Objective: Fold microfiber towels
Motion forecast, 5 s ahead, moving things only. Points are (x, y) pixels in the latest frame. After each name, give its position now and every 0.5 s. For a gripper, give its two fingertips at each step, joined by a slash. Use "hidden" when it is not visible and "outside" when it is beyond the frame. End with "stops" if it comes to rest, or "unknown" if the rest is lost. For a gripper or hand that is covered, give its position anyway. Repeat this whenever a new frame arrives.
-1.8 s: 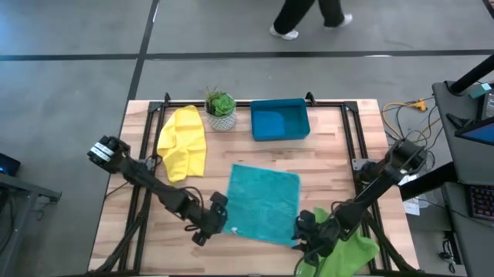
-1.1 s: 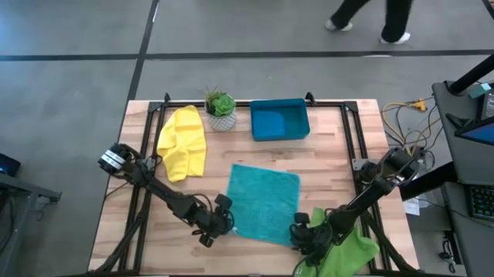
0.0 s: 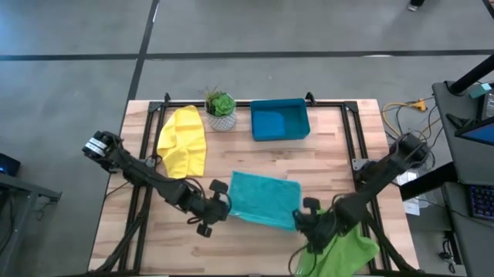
teal microfiber towel: (265, 200) (266, 195) (266, 194) (266, 192) (266, 191) (266, 189) (265, 189) (264, 191) stops
robot's left gripper: (228, 212)/(228, 212) (234, 191)/(234, 191) (233, 187)/(233, 187) (236, 178)/(236, 178) (238, 169)/(238, 170) (234, 162)/(235, 171) (240, 174)/(239, 177) (229, 188)/(229, 188) (235, 205)/(235, 205) (222, 201)/(222, 201) (202, 206)/(202, 206)
robot's right gripper: (298, 229)/(298, 229) (303, 204)/(303, 204) (299, 194)/(299, 194) (301, 191)/(301, 191) (299, 182)/(299, 181) (297, 180)/(300, 175) (284, 198)/(286, 195) (288, 187)/(289, 186) (283, 171)/(284, 170) (260, 213)/(260, 211) (236, 235)/(237, 225)

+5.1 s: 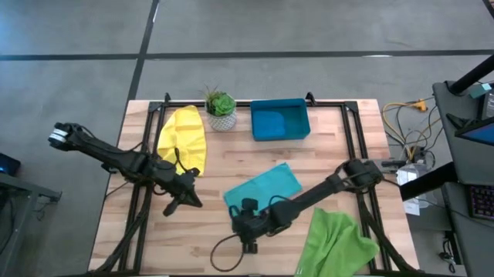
teal microfiber towel: (262, 193) (262, 193) (260, 199) (256, 217) (256, 224) (258, 221) (259, 218) (261, 214) (264, 211) (265, 211) (267, 207)
robot's left gripper: (202, 206)/(202, 206) (200, 210)/(200, 210) (200, 214)/(200, 214) (217, 221)/(217, 221) (243, 228)/(243, 228) (248, 219)/(248, 219) (246, 223)/(246, 223) (245, 226)/(245, 226) (250, 218)/(250, 218) (254, 205)/(254, 205) (256, 195)/(256, 195)
robot's right gripper: (236, 233)/(236, 222) (240, 228)/(241, 217) (240, 223)/(240, 223) (247, 251)/(247, 251) (251, 258)/(251, 258) (250, 254)/(250, 254) (257, 240)/(257, 240) (266, 227)/(266, 227) (277, 218)/(277, 218) (278, 209)/(278, 209) (278, 202)/(279, 202)

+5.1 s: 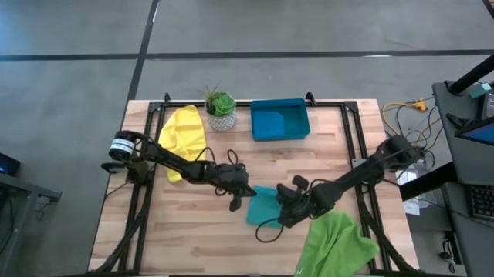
teal microfiber towel: (267, 206) (269, 199) (269, 193) (266, 188) (259, 184) (258, 185) (259, 192) stops
robot's left gripper: (256, 194)/(256, 194) (257, 189)/(257, 189) (257, 189)/(257, 189) (255, 189)/(255, 189) (245, 177)/(245, 177) (244, 171)/(244, 171) (242, 189)/(242, 189) (241, 195)/(241, 195) (245, 190)/(245, 190) (246, 190)/(246, 190) (241, 201)/(241, 201)
robot's right gripper: (280, 199)/(280, 199) (277, 188)/(277, 188) (275, 171)/(278, 167) (280, 177)/(285, 172) (274, 189)/(277, 188) (270, 196)/(276, 199) (271, 191)/(278, 194) (269, 191)/(274, 192) (270, 192)/(274, 193) (282, 189)/(287, 190) (281, 188)/(286, 189)

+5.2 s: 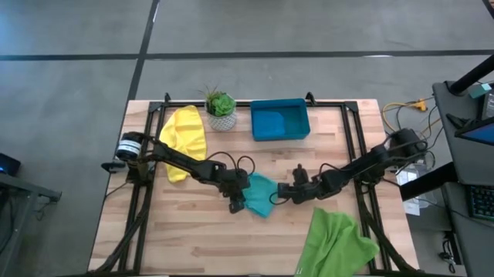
teal microfiber towel: (259, 194) (259, 194) (259, 195) (259, 195) (259, 196) (259, 196) (264, 191) (263, 193) (260, 197) (259, 194) (262, 181)
robot's left gripper: (239, 202)/(239, 202) (239, 204)/(239, 204) (241, 205)/(241, 205) (242, 205)/(242, 205) (243, 205)/(243, 205) (245, 204)/(245, 204) (251, 174)/(251, 174) (255, 173)/(255, 179) (260, 176)/(257, 193) (253, 190)/(249, 202) (246, 193)/(246, 193)
robot's right gripper: (278, 192)/(284, 192) (274, 189)/(281, 191) (275, 184)/(282, 186) (275, 185)/(282, 187) (277, 188)/(281, 188) (274, 187)/(275, 186) (268, 183)/(269, 182) (264, 178)/(265, 177) (259, 185)/(259, 184) stops

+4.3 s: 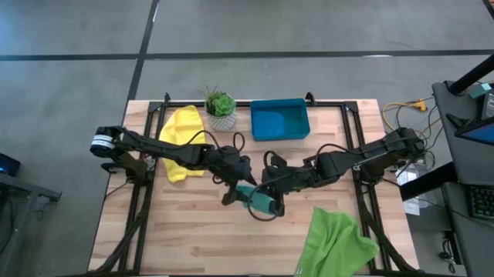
teal microfiber towel: (259, 199) (261, 186) (263, 173) (266, 159) (275, 132) (286, 106) (293, 96) (293, 96) (294, 99) (289, 107) (286, 127)
robot's left gripper: (257, 186)/(252, 201) (248, 195)/(247, 197) (244, 183)/(244, 183) (261, 150)/(261, 150) (274, 125)/(274, 125) (284, 94)/(284, 94) (289, 85)/(289, 85) (289, 85)/(289, 85) (287, 87)/(287, 87) (285, 97)/(285, 99) (255, 84)/(259, 98)
robot's right gripper: (257, 190)/(257, 189) (257, 190)/(257, 189) (260, 180)/(261, 174) (293, 173)/(294, 164) (299, 155)/(303, 148) (310, 135)/(312, 134) (313, 120)/(306, 120) (295, 111)/(283, 110) (300, 102)/(293, 100) (290, 106)/(290, 106) (294, 120)/(294, 120)

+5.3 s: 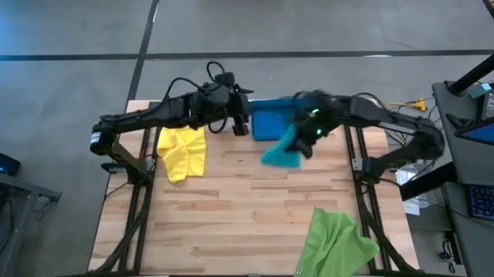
teal microfiber towel: (285, 149) (293, 159) (263, 145) (256, 133) (256, 123) (257, 122) (260, 137) (273, 142) (269, 135) (269, 130) (269, 126)
robot's left gripper: (252, 91)/(256, 104) (247, 96)/(252, 109) (225, 94)/(231, 106) (216, 81)/(222, 94) (219, 84)/(225, 97) (220, 86)/(225, 99) (223, 88)/(227, 101) stops
robot's right gripper: (285, 151)/(285, 151) (299, 162)/(299, 162) (266, 147)/(266, 146) (255, 129)/(255, 129) (258, 119)/(258, 119) (259, 113)/(259, 113) (266, 137)/(266, 137) (278, 136)/(278, 136) (273, 123)/(273, 123) (273, 120)/(273, 120) (270, 118)/(270, 118)

